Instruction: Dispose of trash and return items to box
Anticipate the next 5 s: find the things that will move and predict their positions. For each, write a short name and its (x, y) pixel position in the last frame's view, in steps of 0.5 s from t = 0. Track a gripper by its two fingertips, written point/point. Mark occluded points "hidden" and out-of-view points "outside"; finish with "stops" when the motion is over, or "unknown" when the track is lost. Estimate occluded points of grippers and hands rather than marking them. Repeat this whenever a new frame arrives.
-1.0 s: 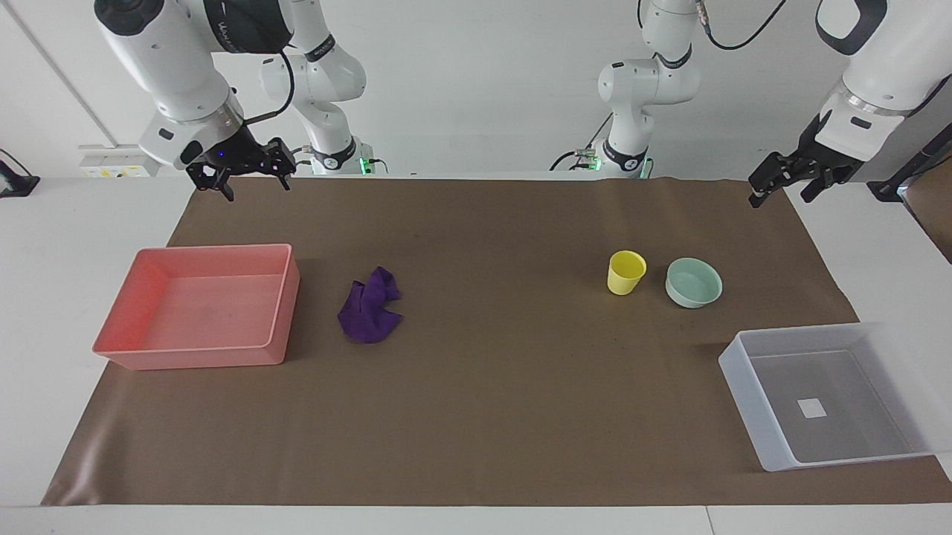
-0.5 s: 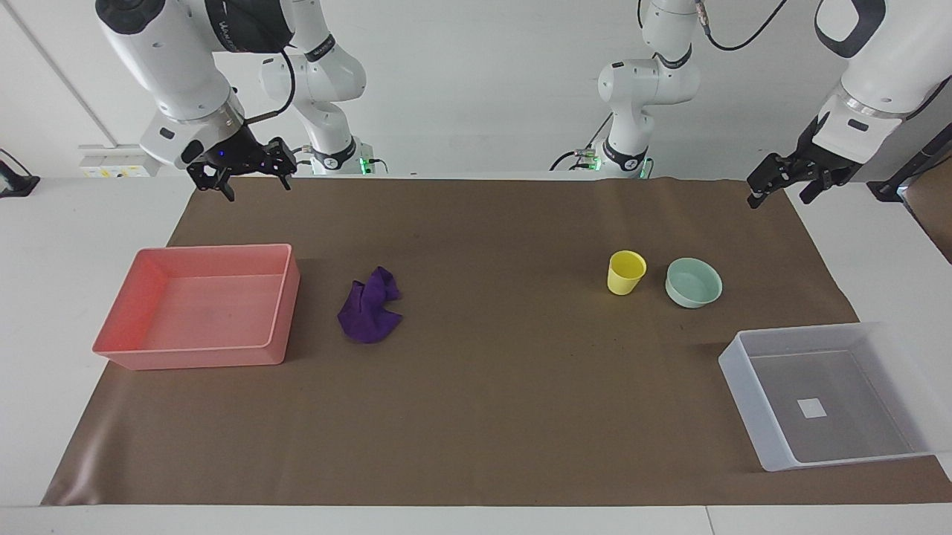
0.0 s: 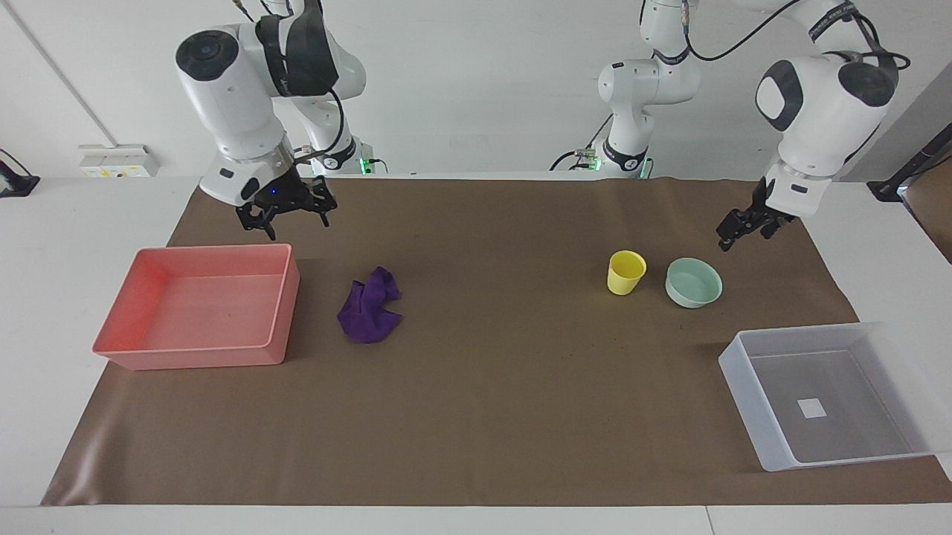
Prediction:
purple crumpled cloth: (369, 308) (369, 308) (370, 308) (372, 307) (347, 300) (282, 284) (241, 287) (242, 296) (245, 303) stops
light green bowl: (693, 282) (693, 282) (685, 276) (705, 263) (759, 284) (802, 370) (813, 402) stops
robot's left gripper: (727, 247)/(766, 236) (692, 266)/(724, 254) (695, 272)/(702, 269) (714, 250)/(716, 249) (804, 267)/(805, 266) (835, 366)/(836, 365) (829, 396)/(837, 387) (809, 322)/(841, 301) (683, 261)/(721, 249) (638, 263)/(675, 255) (636, 264)/(657, 261)
robot's right gripper: (274, 236)/(323, 224) (321, 285)/(362, 273) (342, 308)/(379, 298) (363, 312)/(373, 310) (356, 298)/(361, 297) (280, 279)/(286, 278) (222, 285)/(228, 284) (230, 299)/(239, 297) (218, 301)/(249, 293) (249, 299)/(292, 289) (266, 273)/(312, 266)

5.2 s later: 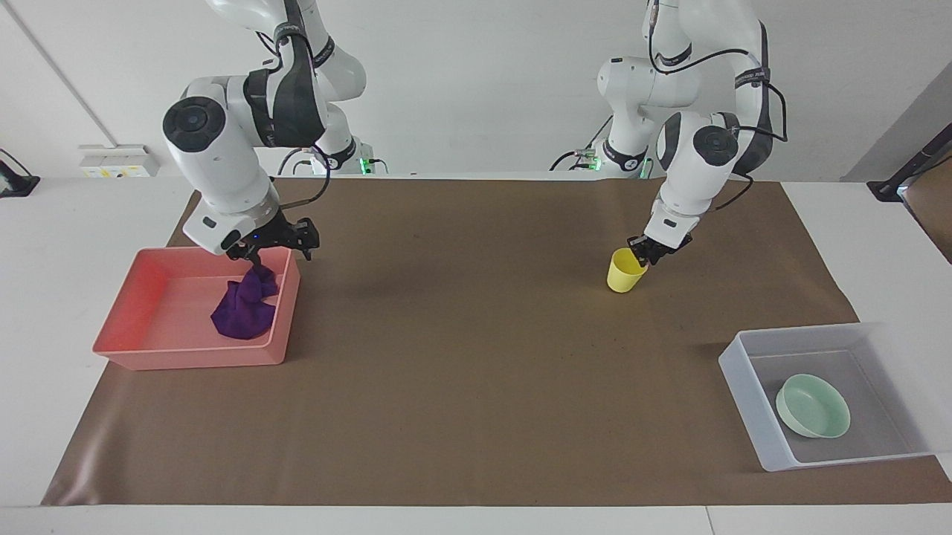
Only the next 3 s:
yellow cup: (626, 269) (662, 276) (806, 343) (810, 392) (815, 398) stops
robot's left gripper: (642, 265)/(651, 264) (680, 265)/(681, 264) (831, 322)/(832, 321) (822, 378)/(823, 377) (829, 388)/(844, 373) (775, 286)/(809, 266) (742, 210)/(786, 201)
robot's right gripper: (259, 260)/(305, 253) (239, 213)/(290, 204) (236, 202)/(289, 193) stops

